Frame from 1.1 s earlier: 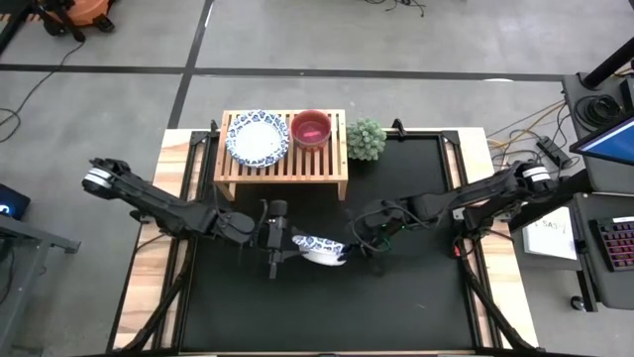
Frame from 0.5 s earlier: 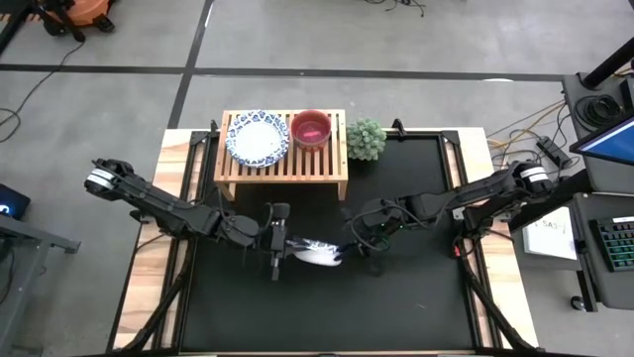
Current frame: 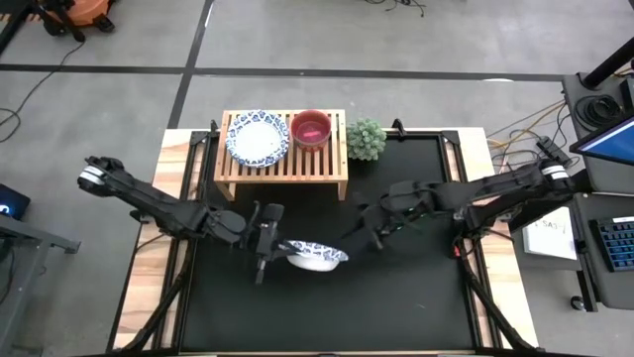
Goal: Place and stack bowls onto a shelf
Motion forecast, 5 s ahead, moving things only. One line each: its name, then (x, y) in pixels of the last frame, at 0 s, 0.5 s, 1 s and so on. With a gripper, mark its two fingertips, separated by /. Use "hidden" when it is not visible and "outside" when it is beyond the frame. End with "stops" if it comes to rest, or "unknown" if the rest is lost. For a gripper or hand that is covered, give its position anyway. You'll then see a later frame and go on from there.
blue and white patterned bowl: (315, 256) (275, 159) (256, 135) stops
left gripper: (301, 252)/(301, 249) (271, 175)/(269, 171) (265, 149)/(262, 145) (265, 149)/(262, 145) (263, 149)/(259, 145) (262, 143)/(259, 140) (265, 148)/(263, 144) (265, 151)/(263, 147) (263, 183)/(261, 180) (251, 195)/(250, 192) (246, 197)/(245, 195)
right gripper: (349, 255)/(340, 238) (368, 252)/(350, 236) (366, 254)/(348, 236) (365, 254)/(347, 237) (364, 255)/(346, 238) (364, 256)/(347, 239) (365, 256)/(347, 240) (365, 256)/(348, 241) (372, 240)/(361, 221) (393, 227)/(383, 207) (408, 222)/(401, 201)

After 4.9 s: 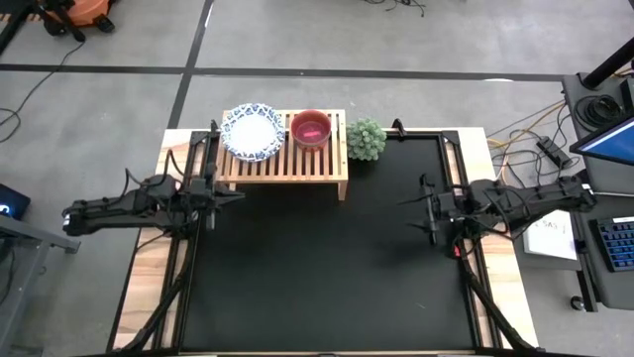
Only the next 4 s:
left gripper: (246, 196)/(245, 194) (246, 199)/(245, 197) (252, 204)/(251, 202) (252, 210)/(251, 208) (253, 215)/(252, 213) stops
right gripper: (405, 224)/(397, 203) (417, 213)/(414, 193) (411, 215)/(408, 195) (407, 215)/(405, 196) (402, 215)/(402, 197) stops

